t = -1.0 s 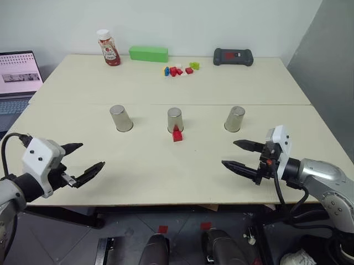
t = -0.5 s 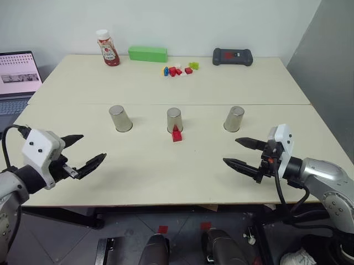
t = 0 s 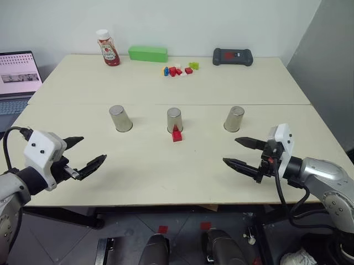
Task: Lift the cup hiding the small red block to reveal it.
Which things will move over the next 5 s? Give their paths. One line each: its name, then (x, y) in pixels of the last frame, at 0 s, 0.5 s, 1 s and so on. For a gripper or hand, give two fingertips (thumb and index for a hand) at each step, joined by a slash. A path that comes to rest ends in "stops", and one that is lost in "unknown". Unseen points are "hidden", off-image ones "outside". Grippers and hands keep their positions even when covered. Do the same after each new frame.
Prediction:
steel cup: (175, 120) (175, 120) (174, 124) (188, 104) (235, 125) (235, 125) (235, 125) (235, 125) (236, 124) (236, 113) (254, 118)
steel cup: (234, 119) (234, 119) (234, 119) (193, 130) (165, 120) stops
small red block: (177, 136) (177, 136) (177, 136) hidden hidden hidden hidden hidden hidden (233, 128) (233, 128)
left gripper: (84, 137)/(107, 155) (84, 138)/(107, 155) (86, 137)/(108, 154) (86, 136)/(109, 153) (92, 135)/(114, 152) (119, 130)/(137, 151) (137, 128)/(151, 151) (143, 128)/(155, 151) (144, 128)/(157, 151) (145, 129)/(158, 152) (151, 127)/(162, 150)
right gripper: (235, 139)/(222, 159) (235, 139)/(223, 160) (235, 139)/(223, 158) (234, 139)/(222, 160) (232, 137)/(220, 157) (242, 128)/(226, 142) (251, 117)/(231, 127) (246, 117)/(227, 125) (245, 115)/(228, 121) (246, 104)/(228, 108) (263, 112)/(245, 114)
hand on the left: outside (220, 95)/(204, 94) (182, 128)/(165, 130) (194, 111)/(180, 111) (243, 131)/(223, 134) (329, 97)/(317, 98) outside outside outside outside outside
hand on the right: outside outside (296, 110)/(289, 127) (200, 124)/(187, 136) (172, 117)/(157, 125) outside outside outside outside outside outside

